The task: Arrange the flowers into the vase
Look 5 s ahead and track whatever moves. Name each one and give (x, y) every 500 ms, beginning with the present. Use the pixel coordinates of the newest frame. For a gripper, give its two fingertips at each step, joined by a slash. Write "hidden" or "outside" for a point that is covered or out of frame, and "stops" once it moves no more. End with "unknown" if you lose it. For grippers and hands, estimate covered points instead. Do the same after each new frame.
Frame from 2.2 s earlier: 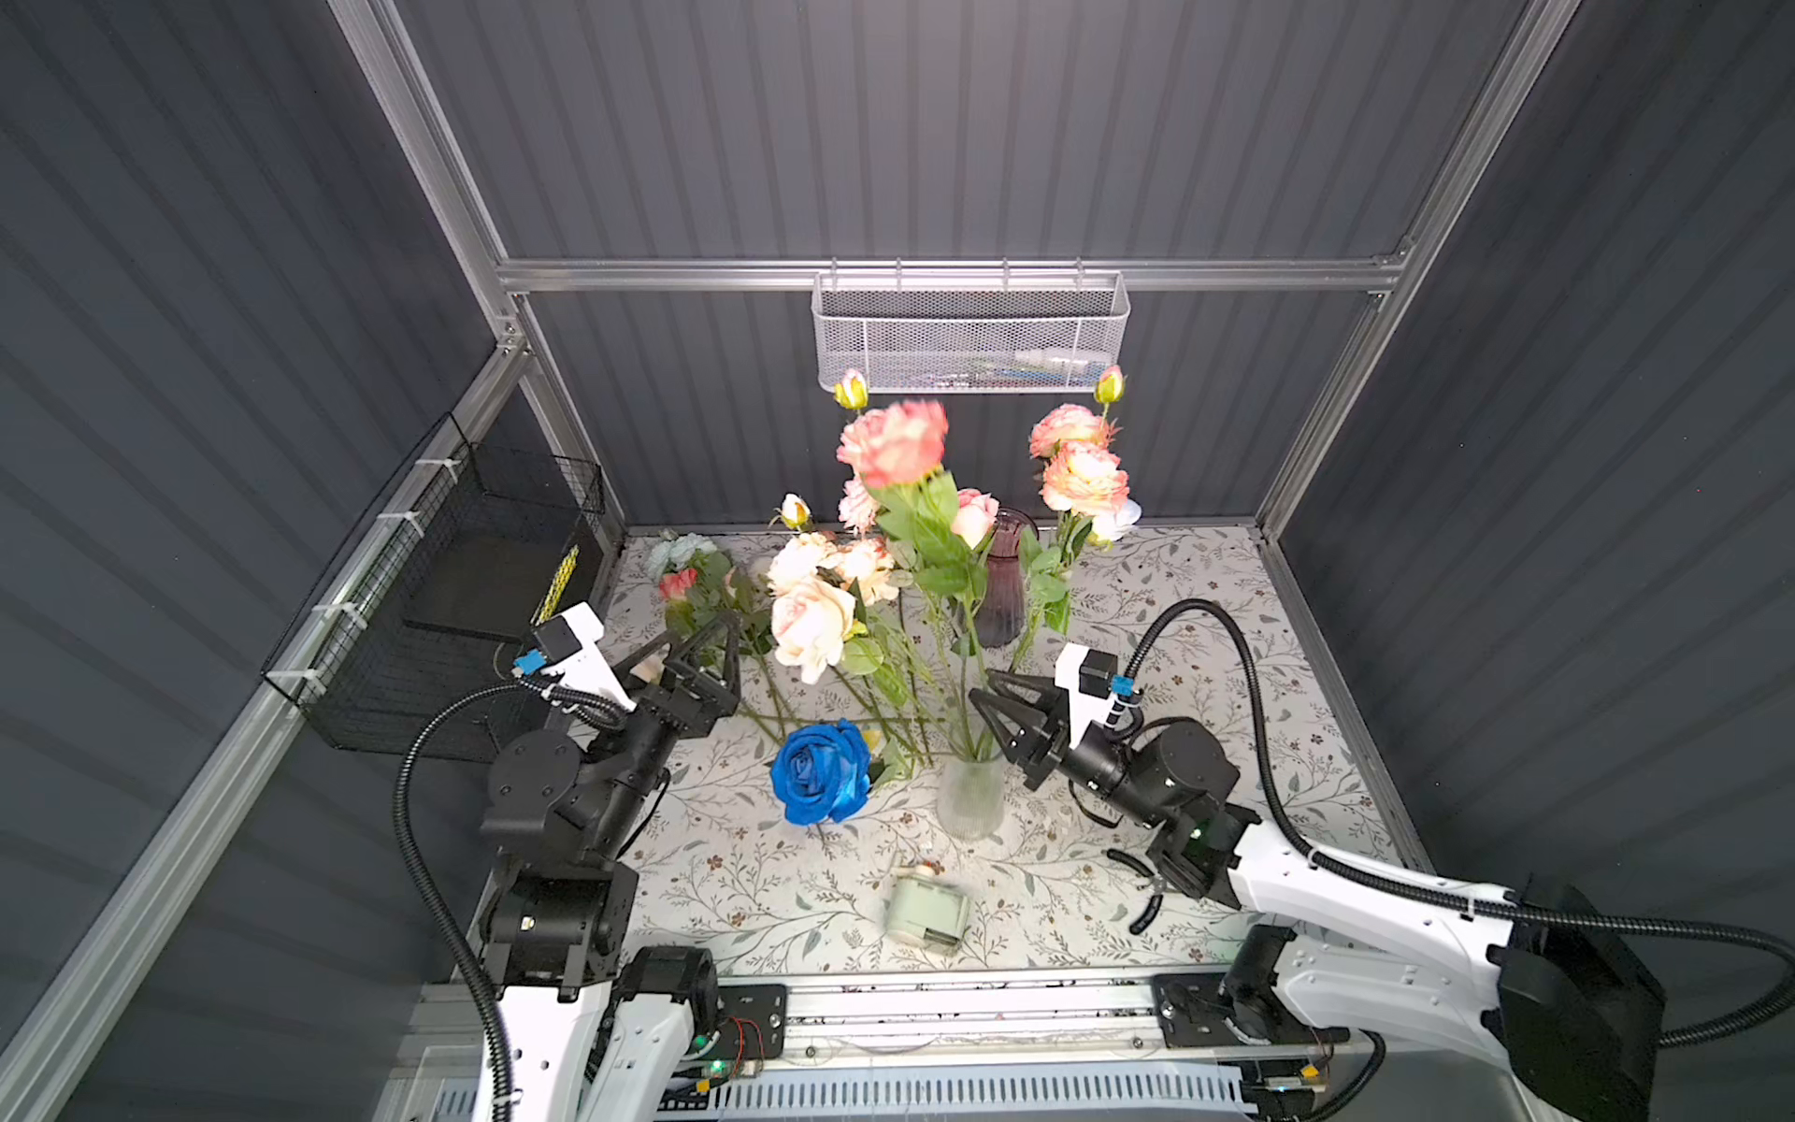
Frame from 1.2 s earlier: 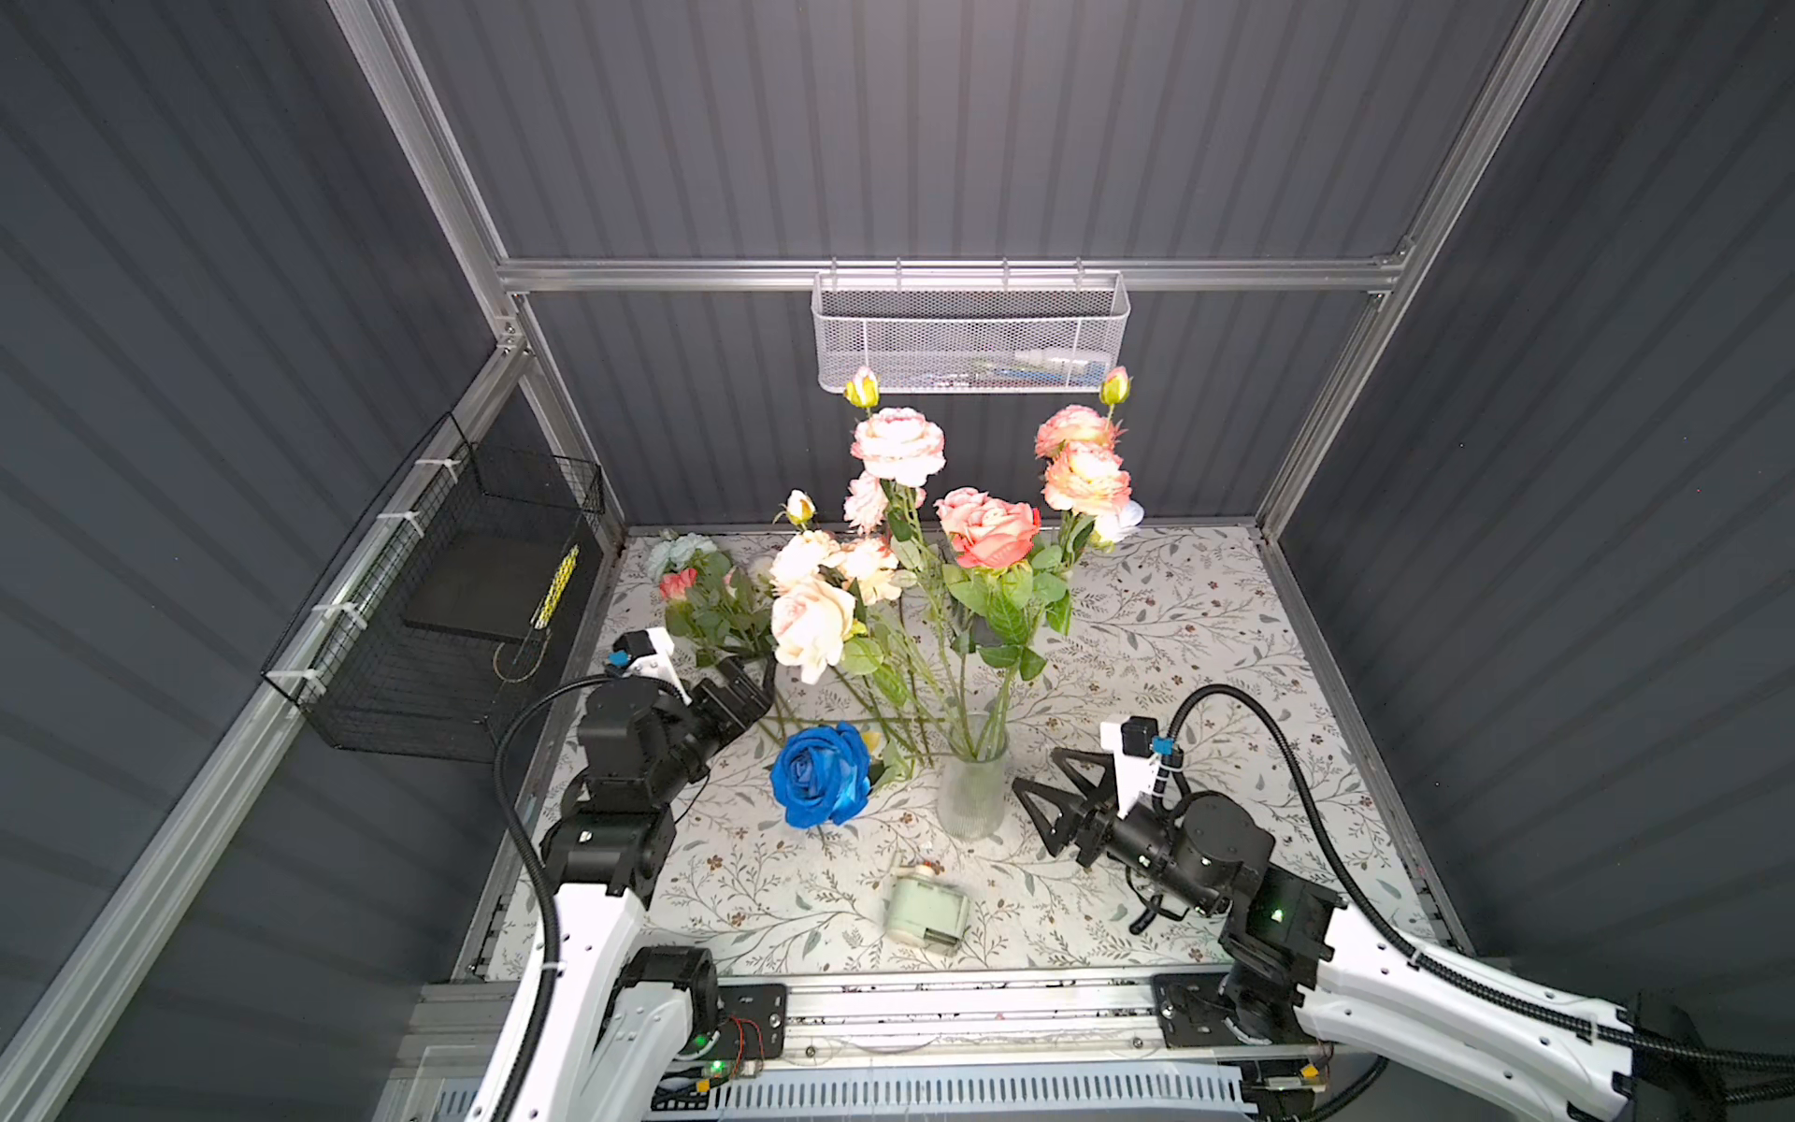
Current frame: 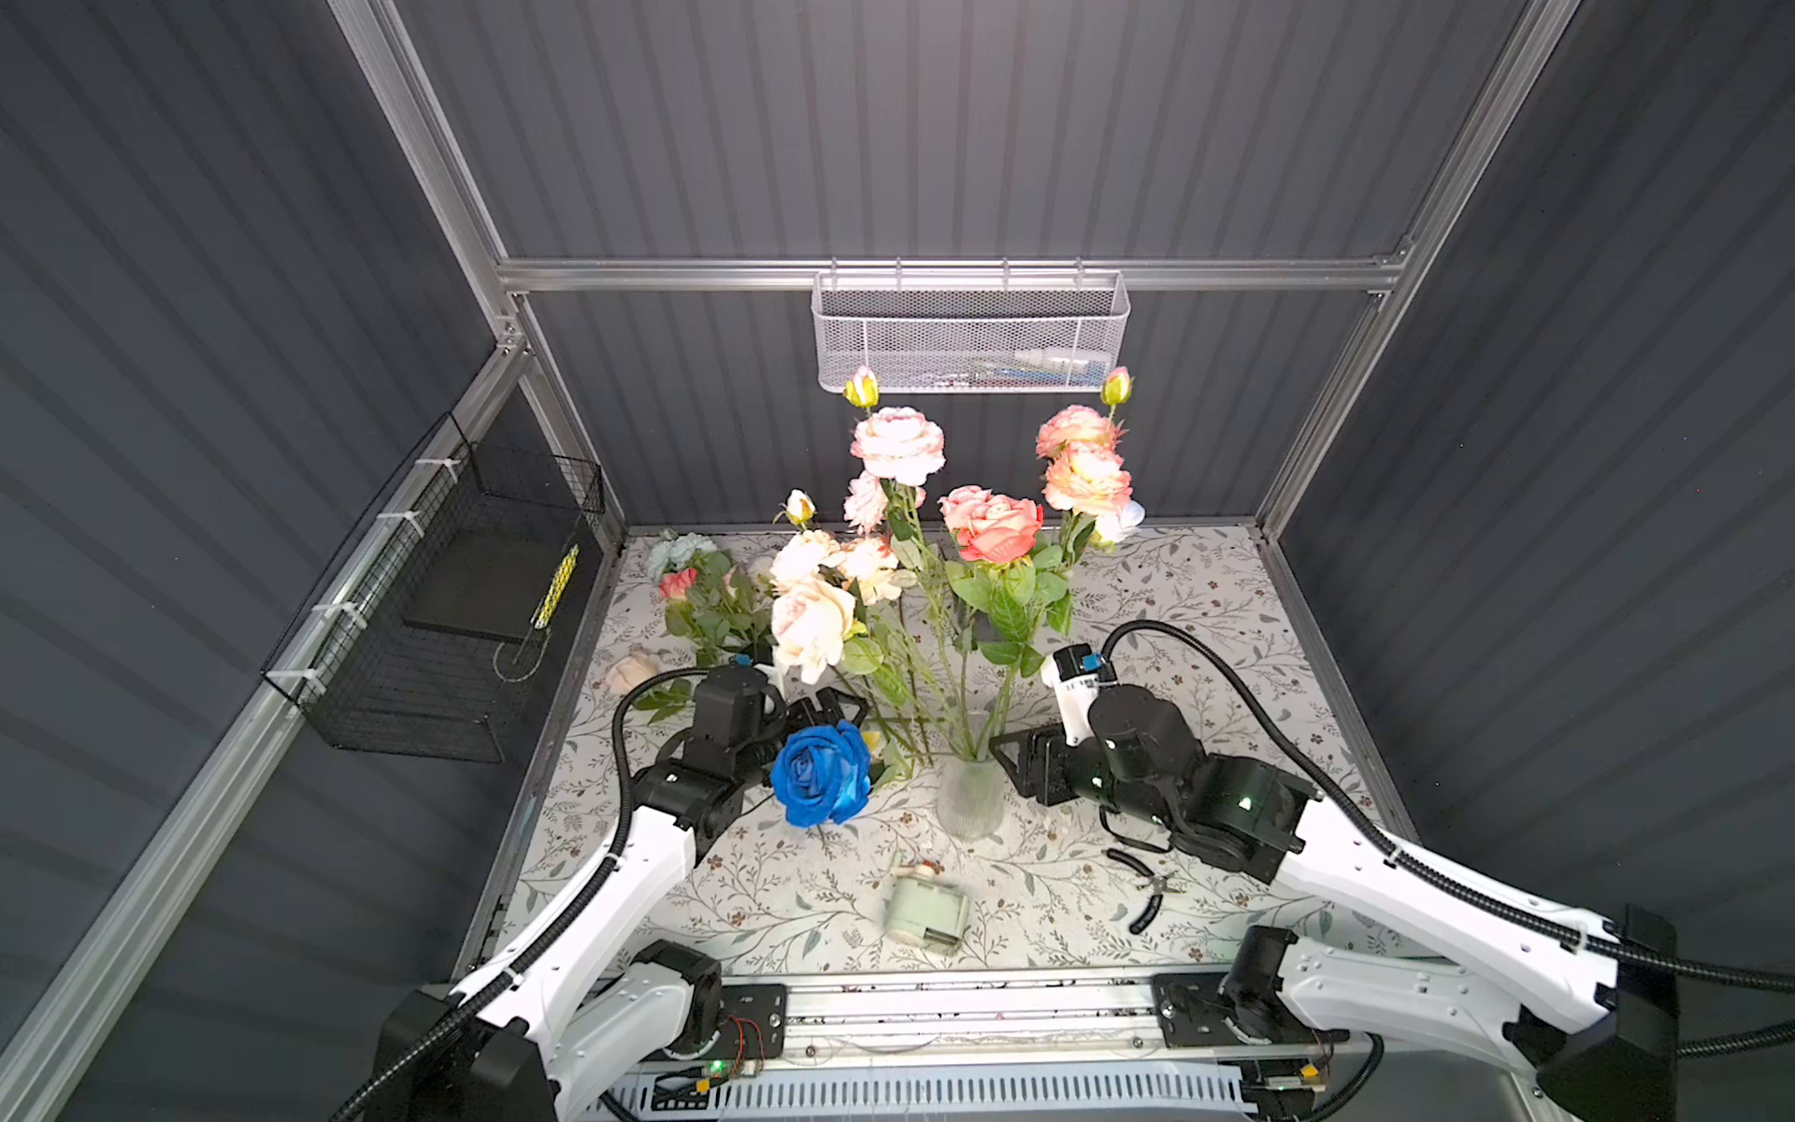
frosted clear vase: (970, 791) (970, 791) (970, 791) (971, 788) (977, 783) (1032, 747) (1109, 673) (1119, 634) stops
large coral rose: (999, 609) (999, 609) (999, 609) (981, 597) (985, 592) (1076, 557) (1181, 502) (1183, 460) stops
robot's left gripper: (822, 730)/(866, 705) (839, 729)/(884, 707) (860, 736)/(907, 718) (880, 738)/(928, 723) (894, 739)/(941, 726) (893, 734)/(941, 721) (884, 735)/(934, 724) (881, 734)/(933, 722) (880, 732)/(932, 720) (880, 723)/(933, 711) (898, 603)/(952, 588)
robot's right gripper: (991, 743)/(1028, 735) (1013, 749)/(1042, 742) (988, 746)/(1024, 735) (985, 733)/(1010, 726) (1005, 722)/(1014, 720) (1076, 688)/(1085, 688) (1147, 622)/(1156, 625) (1154, 577)/(1163, 580) (1145, 576)/(1169, 583) (1147, 570)/(1194, 587) (1181, 614)/(1227, 635)

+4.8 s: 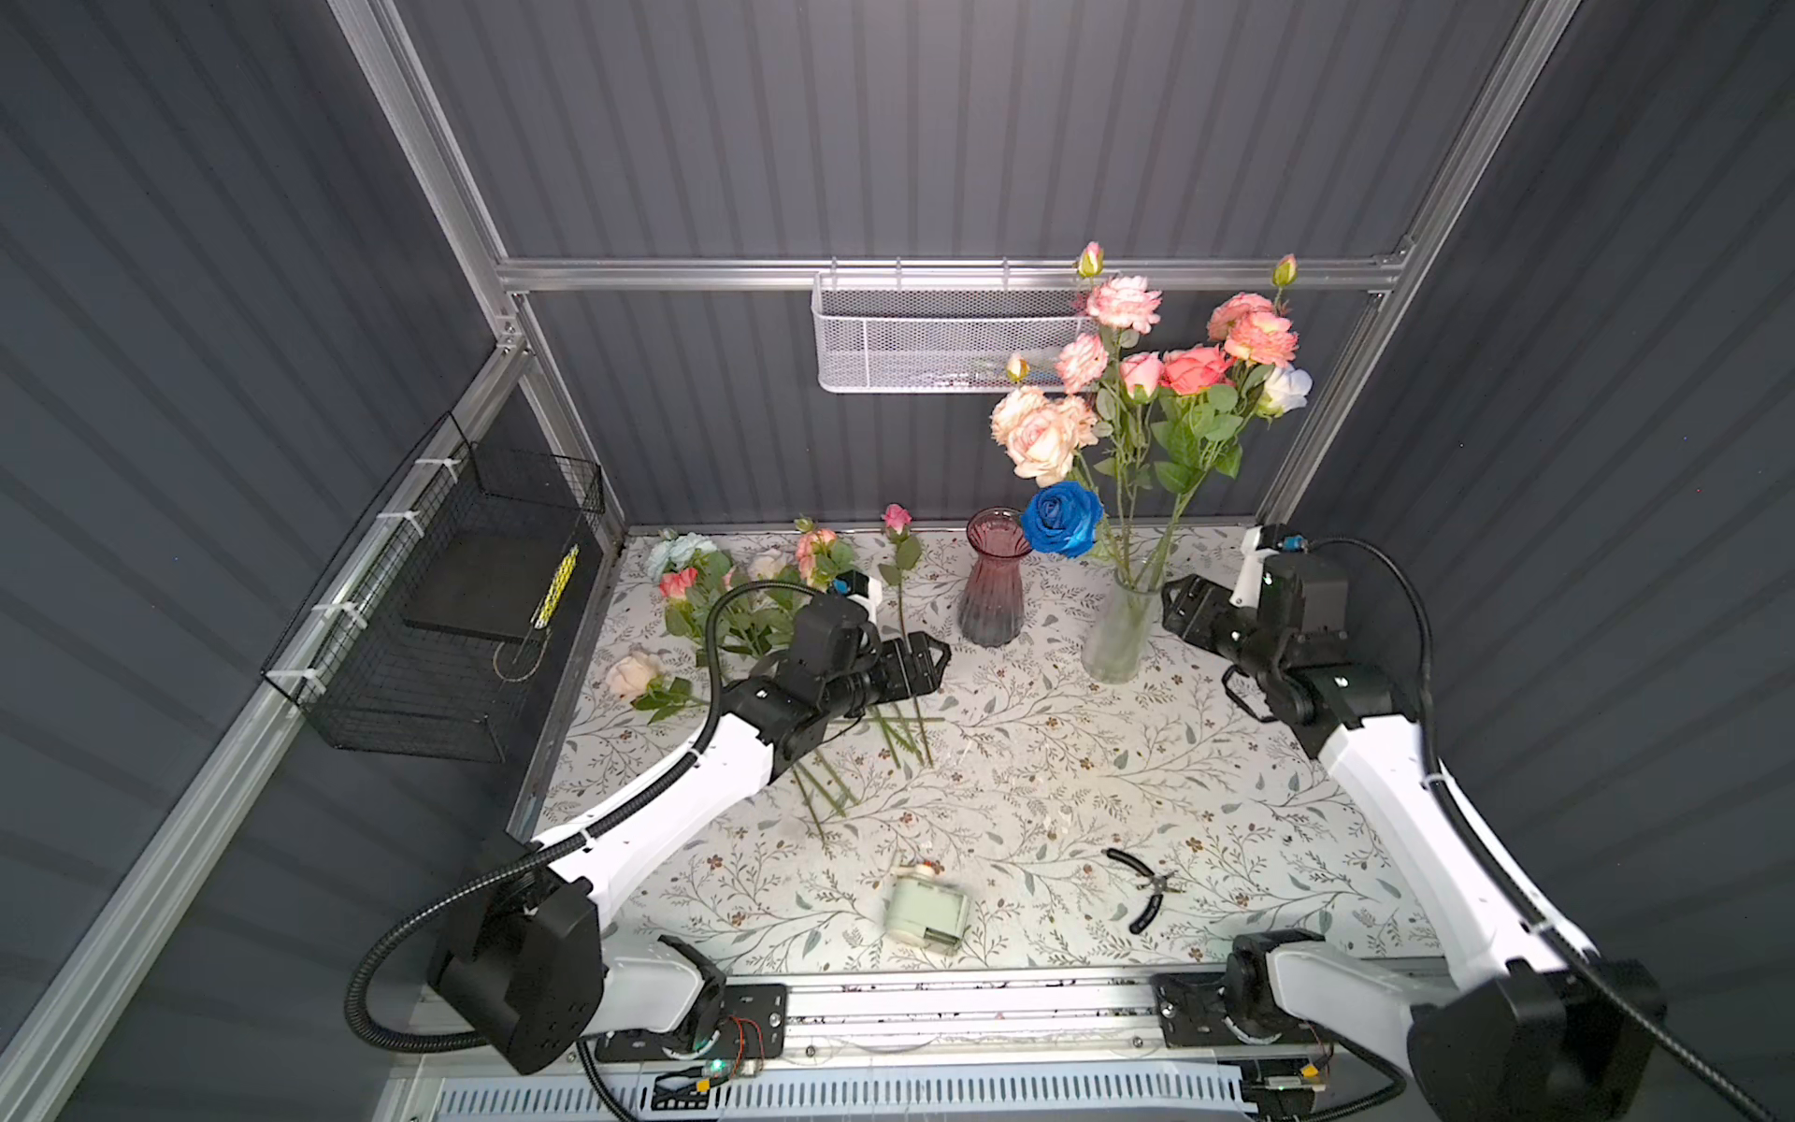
ribbed purple glass vase: (993, 581) (993, 581) (993, 581) (989, 579) (976, 584) (930, 633) (888, 700) (904, 731) (921, 727) stops
pale pink tulip: (827, 659) (827, 659) (827, 659) (827, 659) (827, 659) (824, 663) (808, 678) stops
deep pink rosebud: (906, 603) (906, 603) (906, 603) (906, 603) (906, 603) (882, 616) (861, 653) (855, 673) stops
robot's left gripper: (893, 663)/(949, 651) (914, 557)/(965, 539) (958, 524)/(996, 517) (967, 541)/(976, 540) (960, 556)/(967, 556) (900, 632)/(906, 632) (859, 699)/(865, 699) (879, 717)/(885, 716) (880, 699)/(921, 693) (814, 642)/(875, 632) (822, 692)/(851, 685)
robot's right gripper: (1165, 589)/(1213, 609) (1183, 646)/(1229, 665) (1183, 664)/(1230, 682) (1185, 669)/(1233, 687) (1189, 673)/(1237, 691) (1190, 673)/(1239, 691) (1190, 673)/(1239, 691) (1191, 668)/(1240, 686) (1184, 668)/(1240, 688) (1156, 666)/(1208, 683) (1145, 673)/(1193, 686)

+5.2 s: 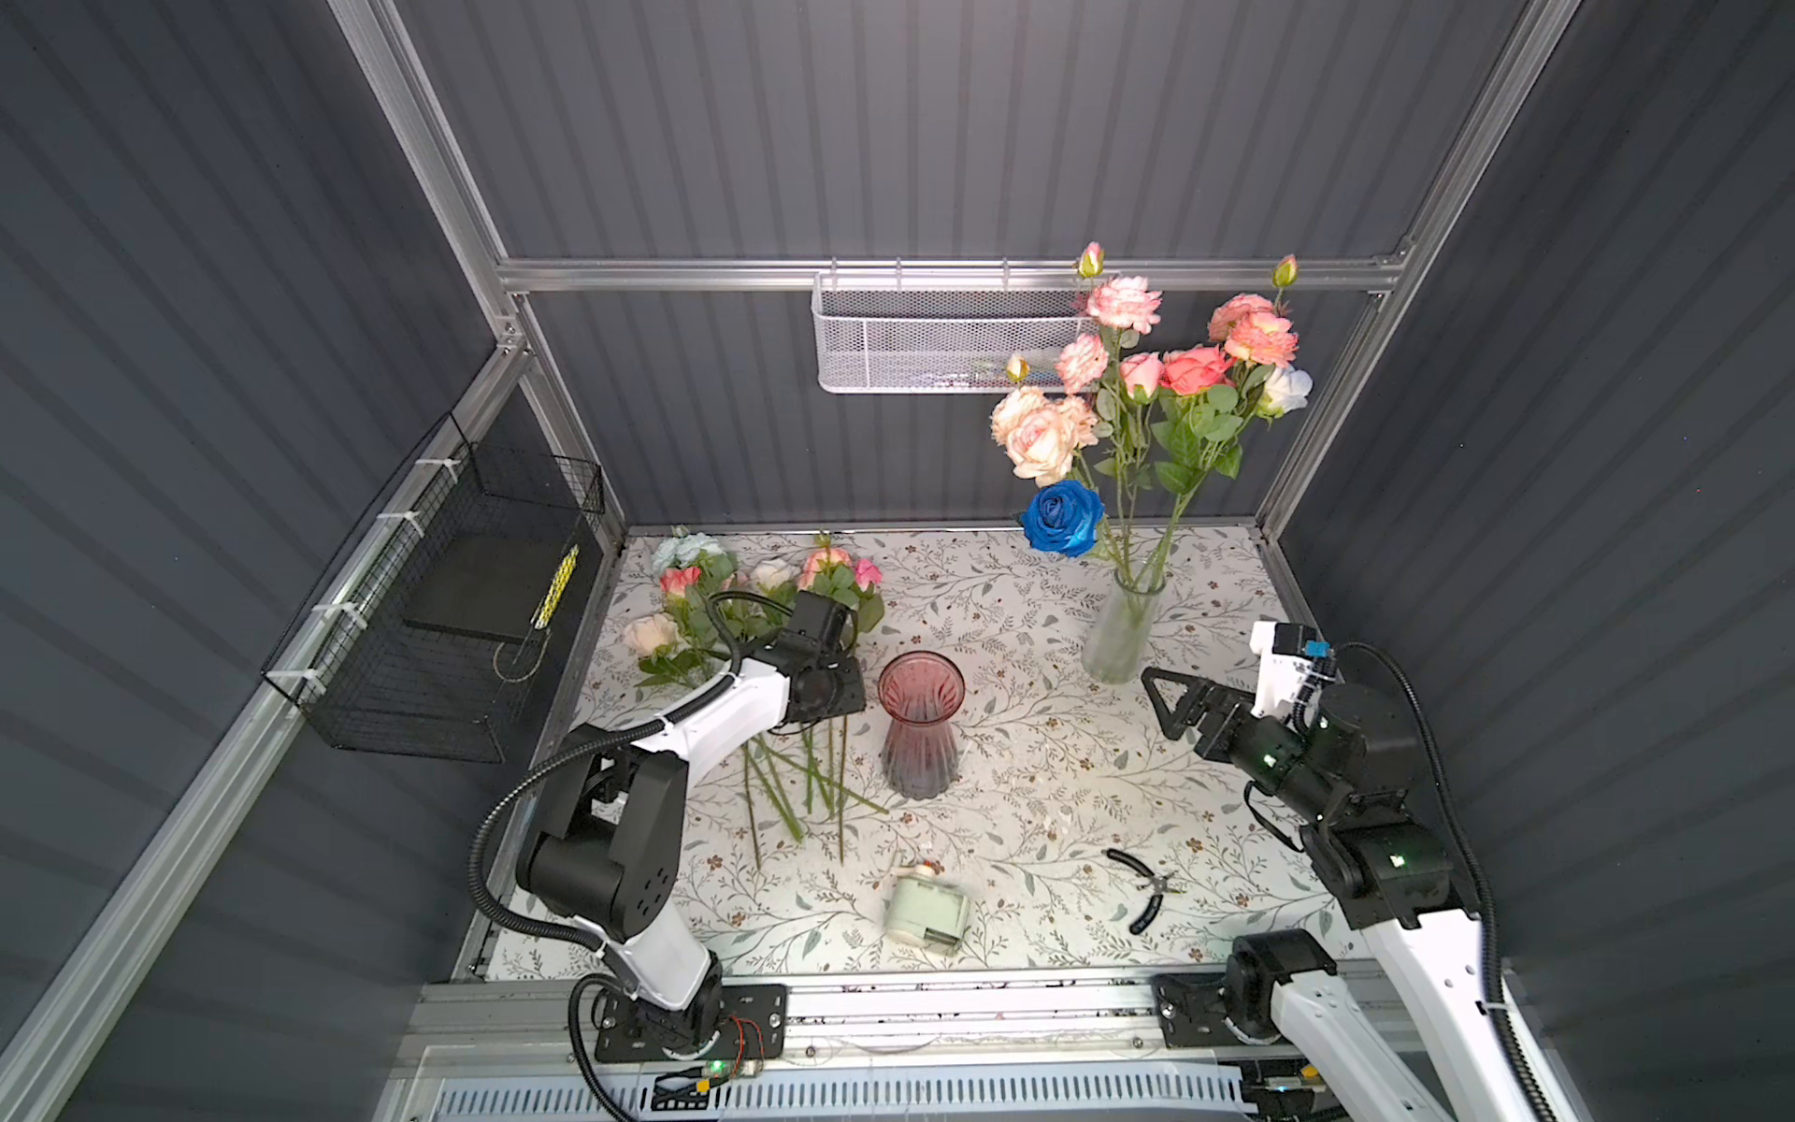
peach-pink flower spray with bud: (825, 631) (825, 631) (803, 562) (846, 414) (917, 406) (923, 517) (906, 563) (922, 560) stops
pale pink tulip: (799, 687) (799, 687) (799, 687) (799, 687) (799, 687) (799, 687) (799, 687) (799, 687) (799, 687) (805, 684) (802, 561)
robot's left gripper: (829, 698)/(857, 692) (823, 707)/(841, 703) (823, 683)/(826, 682) (862, 558)/(865, 558) (923, 566)/(927, 566) (911, 622)/(943, 627) (814, 644)/(861, 638) (802, 700)/(836, 690) (805, 685)/(825, 679) (812, 680)/(815, 679) (805, 572)/(809, 571)

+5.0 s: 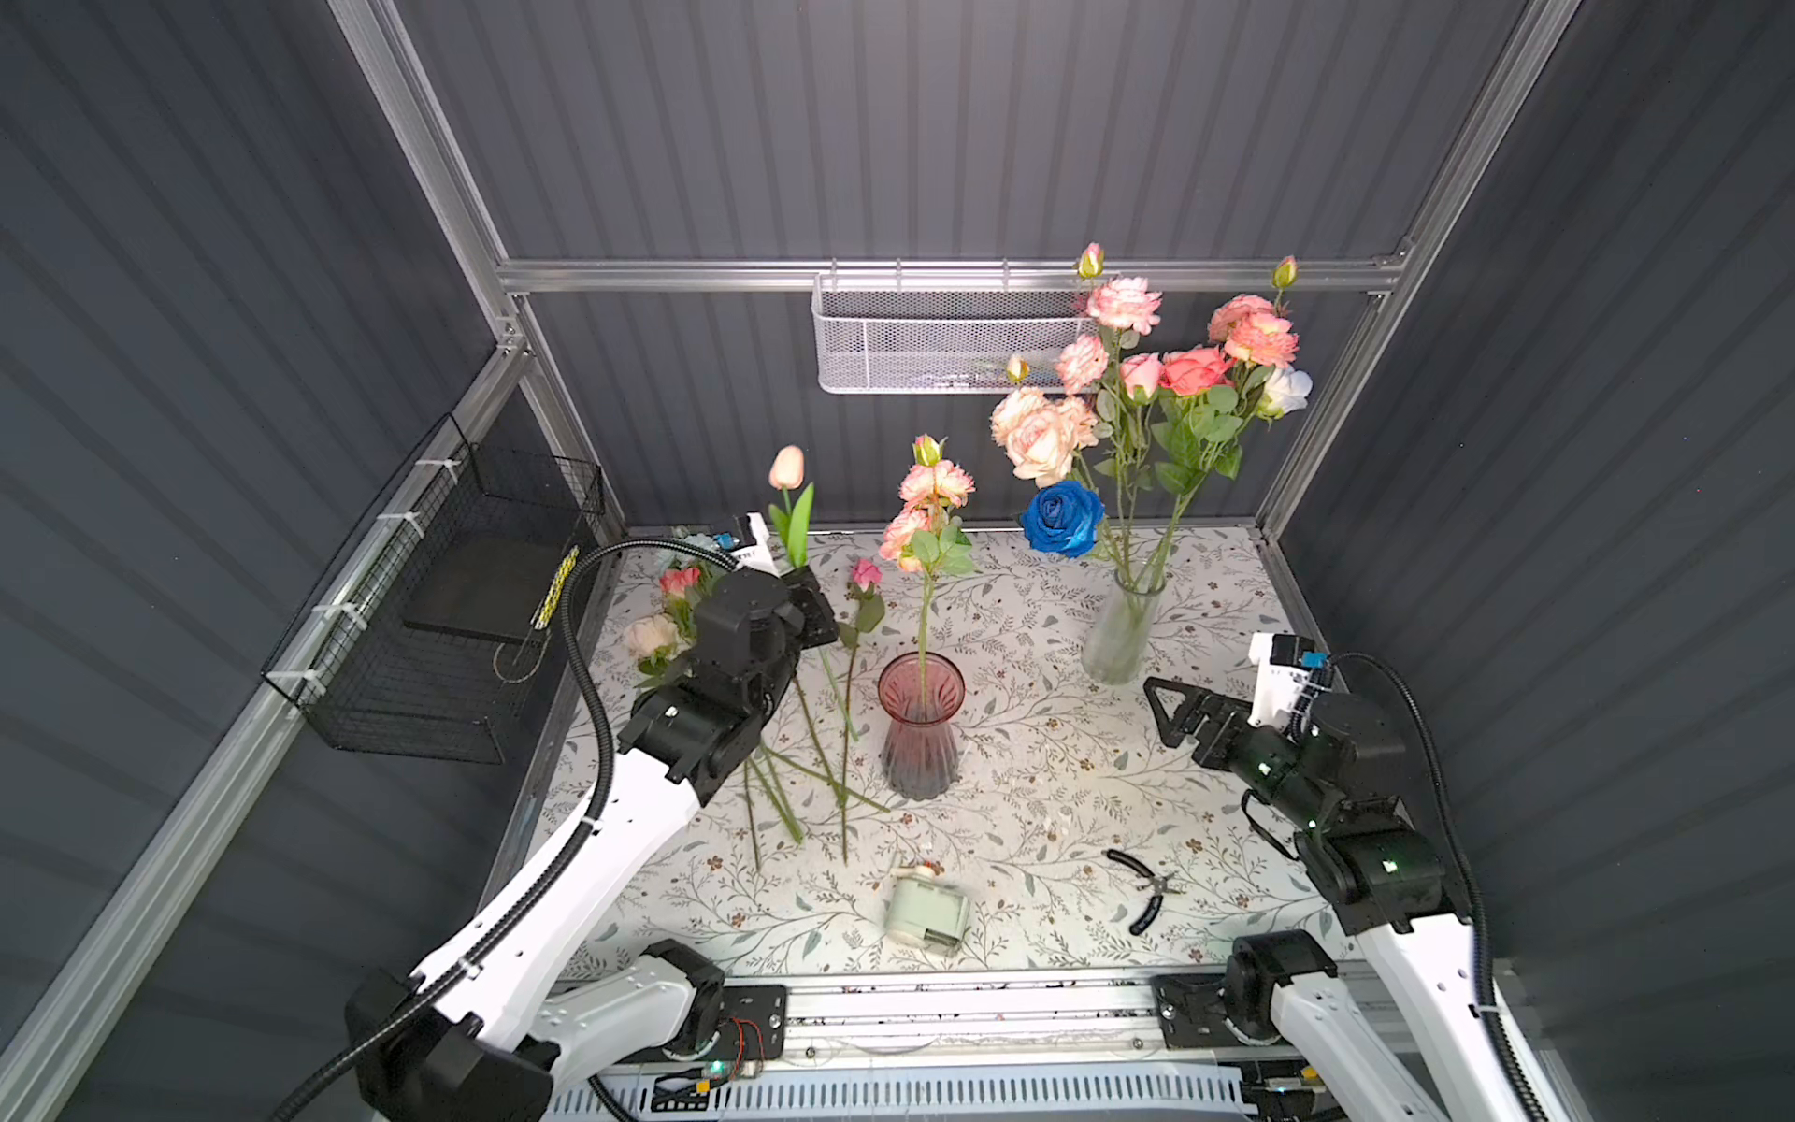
pale pink tulip: (802, 561) (873, 555) (914, 575) (895, 660) stops
white rose: (788, 656) (788, 656) (788, 656) (788, 656) (788, 656) (788, 656) (788, 656) (782, 637) (682, 477) (783, 452) (846, 475)
robot's left gripper: (805, 572)/(809, 571) (902, 546)/(906, 546) (899, 580)/(923, 583) (807, 595)/(858, 593) (749, 652)/(791, 634) (789, 674)/(817, 662) (796, 687)/(802, 685) (786, 657)/(789, 656) (723, 554)/(726, 553) (805, 563)/(807, 564) (843, 596)/(844, 598)
robot's right gripper: (1147, 682)/(1200, 696) (1148, 680)/(1200, 695) (1150, 680)/(1202, 694) (1143, 686)/(1189, 702) (1133, 689)/(1176, 703) (1134, 692)/(1179, 705) (1136, 691)/(1181, 705) (1137, 691)/(1182, 705) (1136, 691)/(1181, 705) (1076, 716)/(1094, 690) (846, 731)/(863, 680)

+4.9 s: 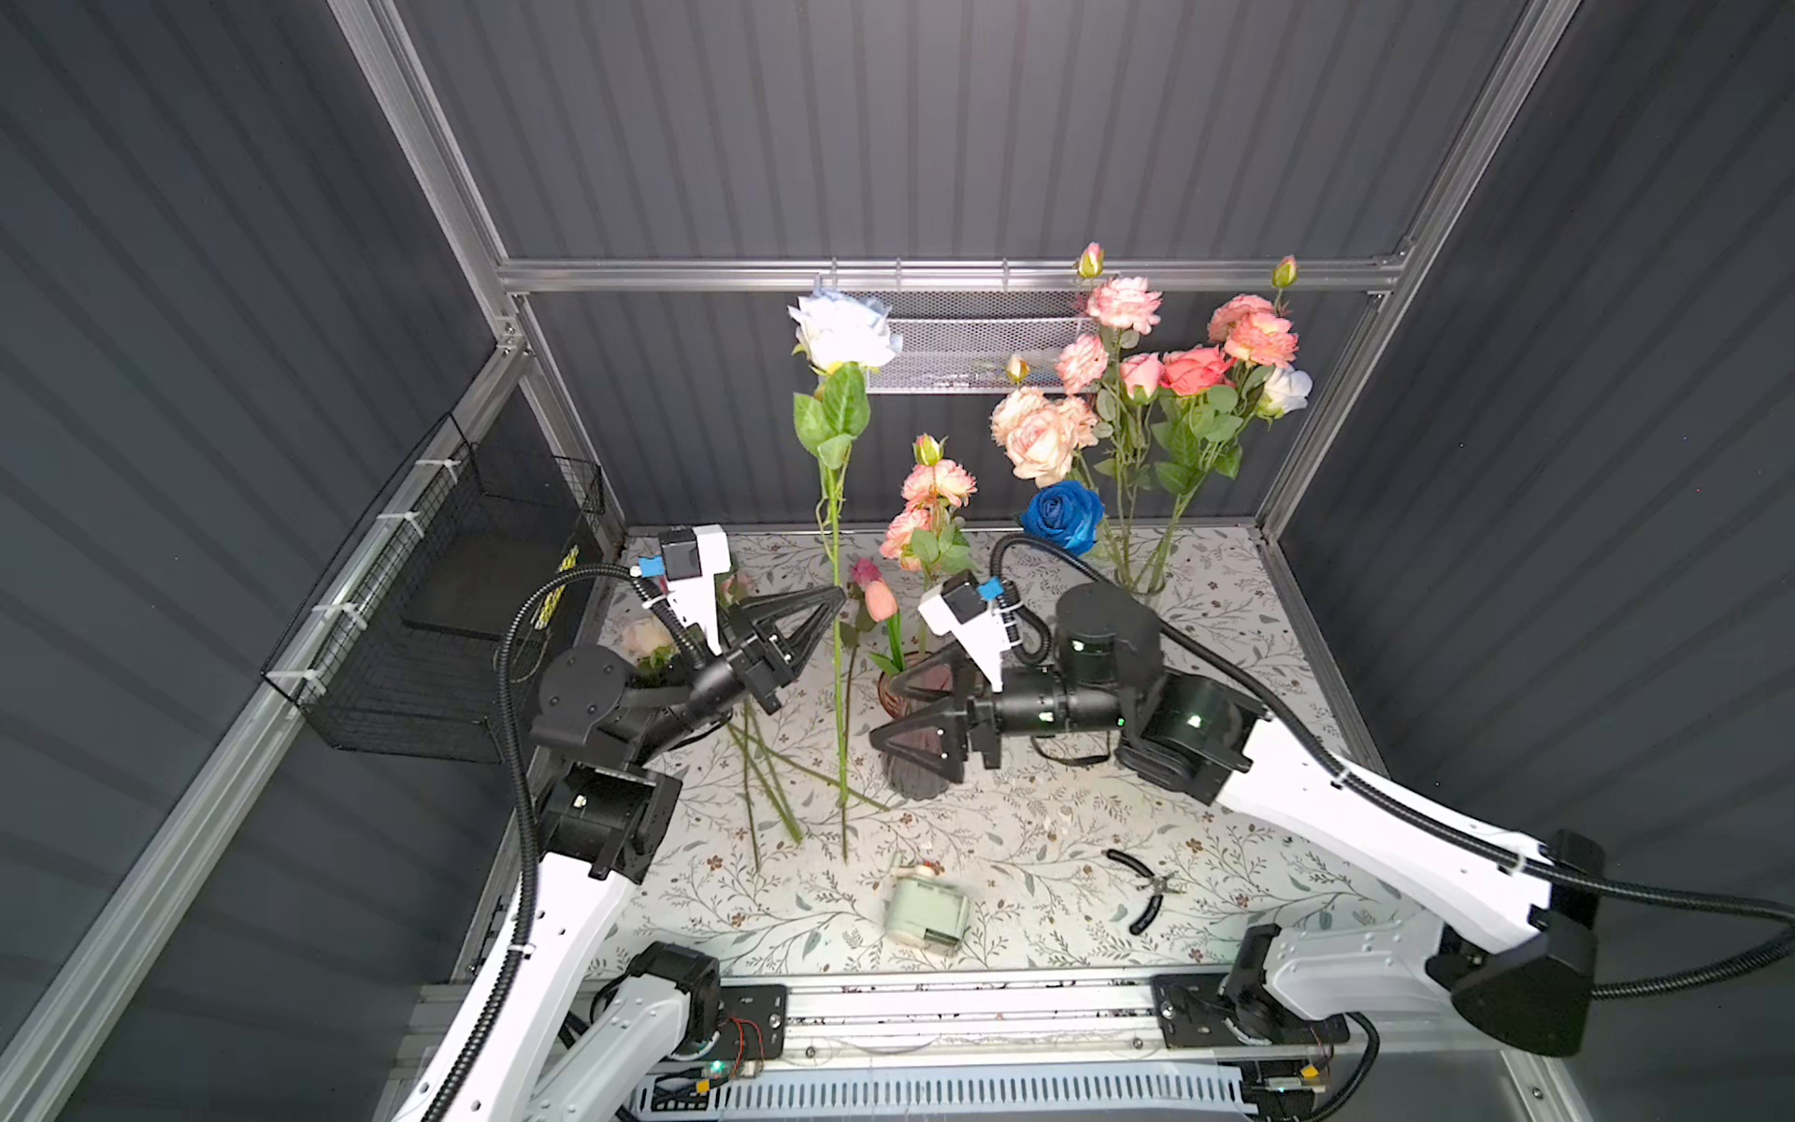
white rose: (836, 471) (888, 492) (924, 514) (934, 538) (914, 581) (906, 595) stops
light blue flower spray: (715, 642) (715, 642) (715, 642) (715, 642) (715, 642) (715, 642) (715, 642) (715, 642) (710, 645) (654, 576) (689, 426)
robot's left gripper: (840, 591)/(840, 593) (842, 599)/(852, 611) (715, 618)/(772, 604) (675, 709)/(740, 668) (698, 714)/(763, 675) (752, 721)/(782, 704) (749, 698)/(768, 686) (744, 716)/(762, 705) (752, 711)/(754, 710) (720, 658)/(722, 657) (766, 597)/(769, 597)
robot's right gripper: (875, 739)/(890, 688) (820, 681)/(822, 675) (929, 630)/(931, 628) (927, 616)/(929, 614) (948, 682)/(986, 652) (1004, 703)/(1042, 673) (1025, 712)/(1064, 684) stops

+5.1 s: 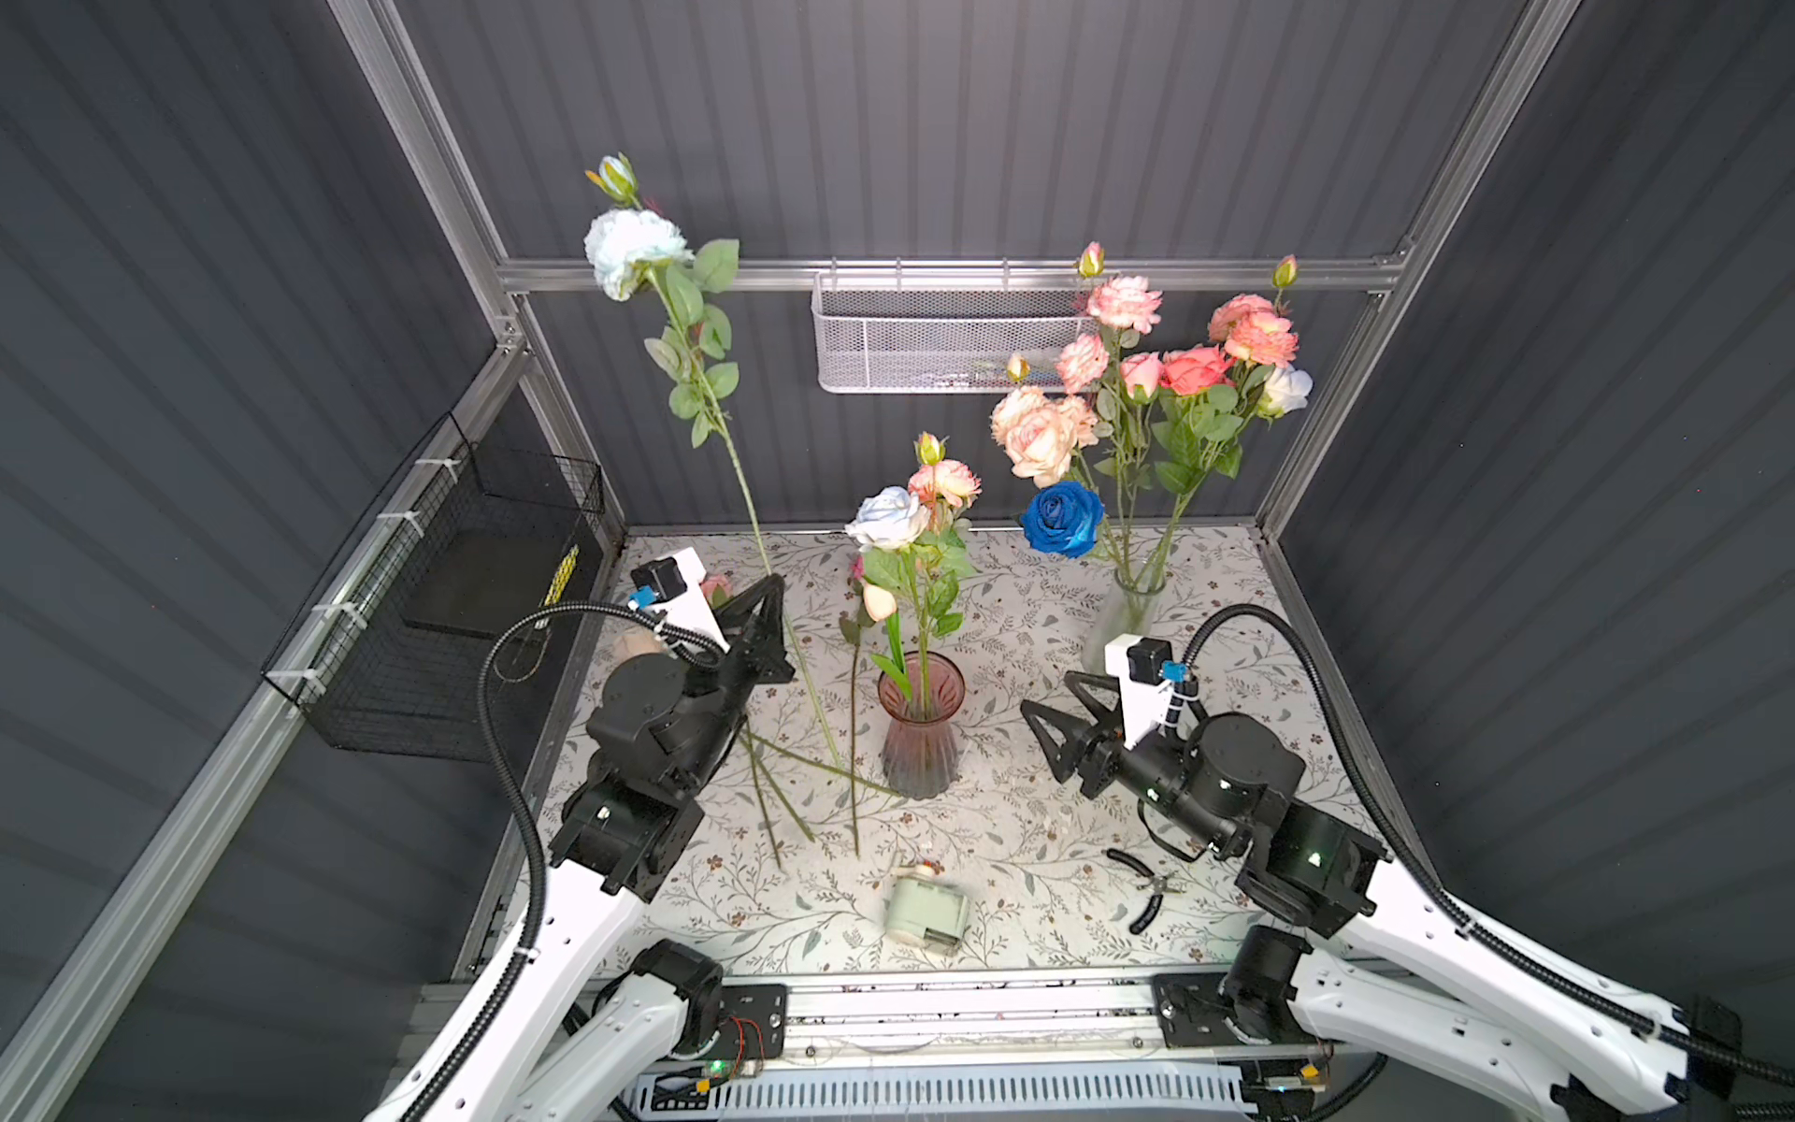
light blue flower spray: (701, 393) (883, 295) (890, 319) (917, 500) (885, 504) stops
red-pink rose: (724, 679) (724, 679) (724, 679) (724, 679) (724, 679) (724, 679) (724, 679) (724, 679) (724, 679) (693, 623) (673, 522)
robot's left gripper: (779, 580)/(782, 580) (909, 558)/(912, 559) (919, 538)/(923, 539) (896, 580)/(952, 594) (786, 605)/(847, 604) (697, 679)/(742, 655) (725, 702)/(754, 677) (708, 688)/(732, 666) (714, 691)/(720, 686) (695, 632)/(697, 630) (696, 559)/(698, 557)
robot's right gripper: (1023, 704)/(1064, 676) (1026, 692)/(1068, 664) (1046, 688)/(1088, 659) (1062, 687)/(1105, 657) (1060, 696)/(1103, 665) (1054, 705)/(1096, 674) (1072, 705)/(1114, 673) stops

